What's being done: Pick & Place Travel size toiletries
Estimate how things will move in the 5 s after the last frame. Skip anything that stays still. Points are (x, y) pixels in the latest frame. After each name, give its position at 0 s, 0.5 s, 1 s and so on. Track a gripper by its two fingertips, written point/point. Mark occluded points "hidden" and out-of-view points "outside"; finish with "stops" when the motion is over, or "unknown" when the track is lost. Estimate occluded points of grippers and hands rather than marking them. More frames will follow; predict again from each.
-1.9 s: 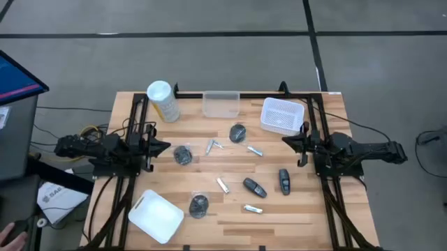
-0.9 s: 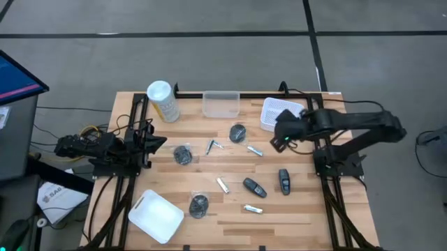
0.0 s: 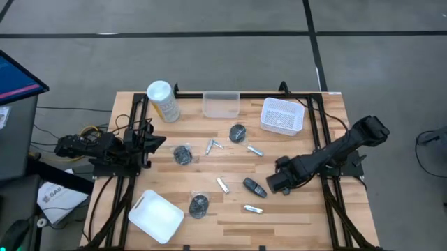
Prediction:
dark gray travel deodorant: (284, 181) (284, 181) (283, 182) (281, 182) (280, 182) (267, 165) (254, 147) (294, 165) (280, 144) (259, 68) (251, 74)
robot's left gripper: (166, 138)/(166, 138) (165, 137)/(165, 138) (164, 137)/(164, 137) (164, 137)/(164, 137) (163, 136)/(163, 136) (161, 135)/(161, 135) (161, 135)/(161, 135) (161, 135)/(161, 135) (161, 134)/(161, 134) (160, 130)/(160, 130) (159, 129)/(159, 129)
robot's right gripper: (280, 185)/(292, 180) (278, 184)/(290, 180) (276, 185)/(286, 181) (276, 184)/(284, 181) (269, 186)/(276, 182) (245, 155)/(250, 150) (252, 157)/(247, 148) (301, 178)/(283, 167) (279, 149)/(267, 136) (248, 71)/(256, 64) (245, 68)/(256, 60)

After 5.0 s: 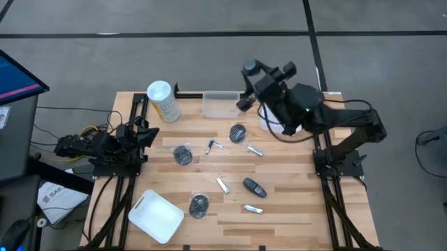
dark gray travel deodorant: (251, 74) hidden hidden (284, 115) (284, 117) stops
robot's right gripper: (245, 68)/(256, 60) (262, 96)/(269, 88) (279, 117)/(284, 110) (278, 119)/(283, 113) (277, 120)/(283, 114) (276, 116)/(283, 108) (261, 119)/(267, 108) (254, 166)/(260, 151) (246, 182)/(250, 166) (249, 189)/(254, 175) (248, 191)/(254, 179)

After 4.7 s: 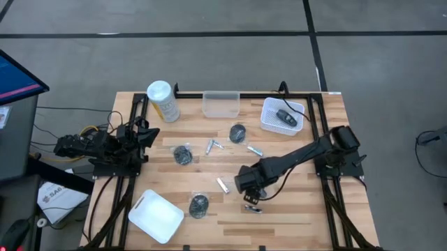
dark gray travel deodorant: (255, 188) (257, 186) (258, 185) (259, 183) (257, 174) (258, 156) (275, 164) (272, 144) (255, 104) (231, 98) hidden
robot's right gripper: (251, 191)/(257, 178) (249, 189)/(257, 176) (250, 190)/(258, 178) (252, 186)/(257, 179) (246, 176)/(250, 169) (251, 153)/(249, 147) (282, 165)/(267, 160) (276, 148)/(262, 141) (250, 99)/(252, 87) (219, 99)/(226, 86) (222, 91)/(228, 81)

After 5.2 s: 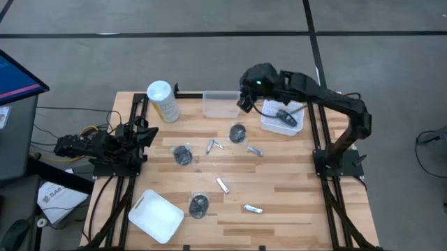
dark gray travel deodorant: hidden (270, 111) (275, 118) stops
robot's left gripper: (158, 129)/(158, 129) (158, 129)/(158, 129) (158, 129)/(158, 129) (158, 128)/(158, 128) (157, 128)/(157, 128) (157, 128)/(157, 128) (157, 127)/(157, 128) (177, 124)/(177, 125) (216, 129)/(216, 129) (222, 132)/(227, 139) (214, 134)/(221, 141)
robot's right gripper: (240, 91)/(246, 83) (273, 118)/(278, 112) (271, 117)/(277, 111) (271, 118)/(277, 112) (270, 118)/(278, 109) (263, 107)/(270, 97) (296, 117)/(296, 104) (318, 127)/(318, 126) (313, 136)/(313, 136) (298, 156)/(298, 156) (291, 161)/(291, 161)

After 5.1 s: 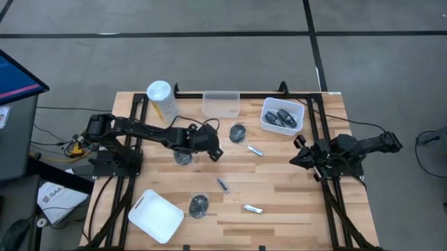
silver V-shaped nail clipper: hidden hidden hidden hidden hidden (211, 134) (178, 139) (161, 137) (210, 103) (227, 97) (224, 103)
robot's left gripper: (209, 136)/(216, 142) (205, 138)/(213, 143) (205, 143)/(211, 149) (209, 146)/(210, 147) (214, 140)/(215, 141) (212, 130)/(212, 131) (157, 139)/(154, 141) (176, 125)/(174, 127) (224, 86)/(225, 87) (221, 98)/(223, 98) (217, 102)/(218, 102)

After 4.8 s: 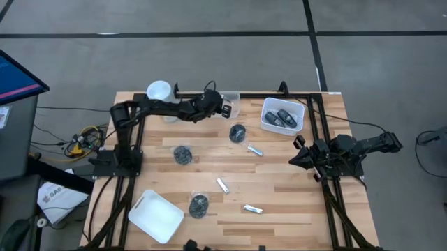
silver nail clipper: (223, 185) (223, 185) (223, 185) (223, 185) (223, 185) (223, 185) (223, 185) (222, 185) hidden (219, 157) (159, 136)
robot's left gripper: (219, 102)/(220, 102) (217, 103)/(218, 103) (217, 104)/(219, 104) (217, 104)/(224, 106) (235, 130)/(235, 140) (240, 181)/(232, 195) (232, 187)/(224, 198) (225, 184)/(218, 192) (223, 187)/(221, 188) (224, 163)/(224, 166) (157, 132)/(154, 135)

